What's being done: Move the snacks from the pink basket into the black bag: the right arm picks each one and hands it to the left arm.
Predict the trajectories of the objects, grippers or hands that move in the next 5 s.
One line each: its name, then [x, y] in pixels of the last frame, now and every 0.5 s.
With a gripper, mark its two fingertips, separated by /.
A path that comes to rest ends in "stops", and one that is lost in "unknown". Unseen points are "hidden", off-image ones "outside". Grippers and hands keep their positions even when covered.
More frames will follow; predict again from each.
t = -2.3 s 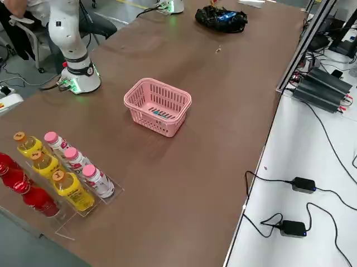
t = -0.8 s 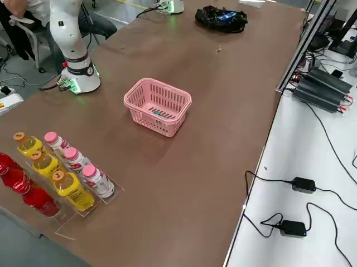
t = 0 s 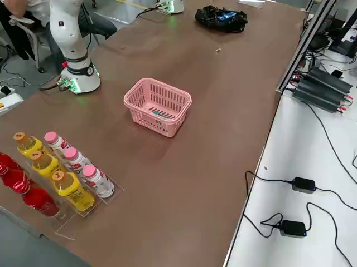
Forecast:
robot's left gripper: outside outside outside outside outside outside outside [235, 0]/outside outside outside outside
robot's right gripper: outside outside outside [226, 13]/[223, 1] [212, 47]/[213, 34] [194, 77]/[196, 63] [180, 95]/[185, 82] [171, 104]/[177, 90] [164, 107]/[171, 94] [163, 106]/[171, 94] [160, 111]/[170, 98]

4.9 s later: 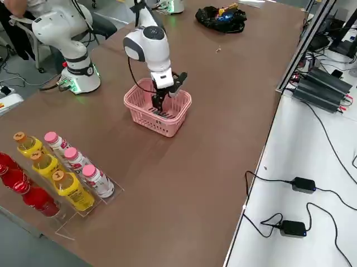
robot's right gripper: [161, 110]/[170, 98] [160, 114]/[170, 102] [159, 118]/[169, 106] [158, 119]/[167, 108] [158, 122]/[167, 110] [158, 124]/[167, 113] [158, 124]/[166, 114] [159, 125]/[167, 115] [159, 126]/[167, 116] [160, 126]/[167, 117] [161, 126]/[166, 119]

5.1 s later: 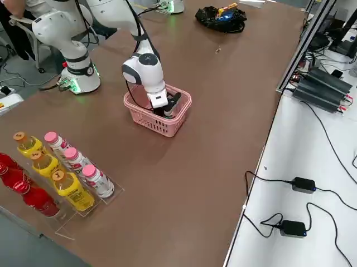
teal snack packet: hidden hidden [160, 113] [159, 105] [157, 96] [160, 83] [171, 66] [182, 50] [196, 30] [212, 9] hidden
robot's right gripper: [162, 125]/[166, 119] [162, 125]/[166, 120] [161, 122]/[165, 116] [157, 115]/[160, 110] [154, 102]/[157, 97] [162, 86]/[165, 81] [174, 68]/[180, 64] [181, 56]/[186, 52] [197, 28]/[199, 23] [215, 7]/[214, 3] outside

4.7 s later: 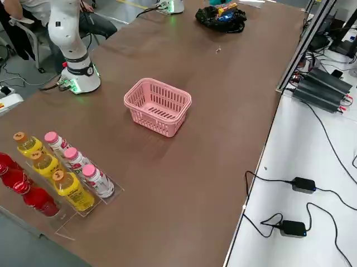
robot's right gripper: [223, 2]/outside outside outside outside outside outside outside outside outside outside [235, 3]/outside

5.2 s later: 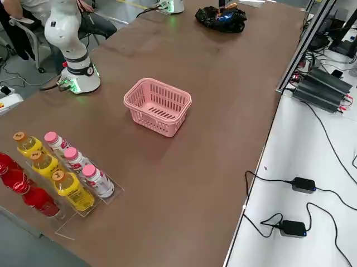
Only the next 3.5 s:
robot's left gripper: outside [232, 2]/[232, 2] outside outside outside outside outside outside
robot's right gripper: [222, 12]/[222, 1] [197, 48]/[204, 37] [174, 76]/[185, 65] [164, 54]/[177, 44] [165, 48]/[177, 37] [168, 43]/[179, 33] [171, 42]/[182, 31] [174, 39]/[184, 28]

